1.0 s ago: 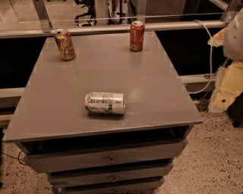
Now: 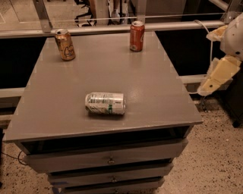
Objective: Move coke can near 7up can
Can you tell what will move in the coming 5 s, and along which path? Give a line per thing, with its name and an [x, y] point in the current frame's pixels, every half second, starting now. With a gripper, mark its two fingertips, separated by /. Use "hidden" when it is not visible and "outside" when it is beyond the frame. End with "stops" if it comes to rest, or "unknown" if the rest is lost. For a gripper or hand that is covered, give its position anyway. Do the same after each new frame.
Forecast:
red coke can: [137, 36] [137, 36] [137, 36] [137, 36] [137, 36] [137, 36] [137, 36] [137, 36] [137, 36] [141, 36] [145, 36]
robot gripper with yellow fingers: [201, 93]/[208, 36] [190, 76]/[201, 30] [181, 71]/[197, 28] [172, 64]/[193, 30] [157, 51]/[181, 30] [141, 46]/[165, 26] [131, 44]/[156, 23] [127, 42]/[148, 24] [125, 41]/[141, 26] [131, 39]/[142, 28] [138, 38]/[142, 31]

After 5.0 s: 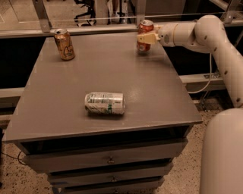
red coke can: [145, 36] [145, 37] [145, 41] [146, 51] [146, 67] [148, 77] [148, 85] [146, 88] [144, 92] stops
robot gripper with yellow fingers: [138, 38]/[142, 31] [138, 39]/[142, 32] [138, 44]/[143, 36] [138, 53]/[143, 45] [139, 69]/[143, 59] [141, 80]/[145, 69] [141, 89]/[145, 77] [141, 92]/[143, 77] [144, 99]/[141, 75] [152, 101]/[146, 71] [164, 88]/[159, 58]

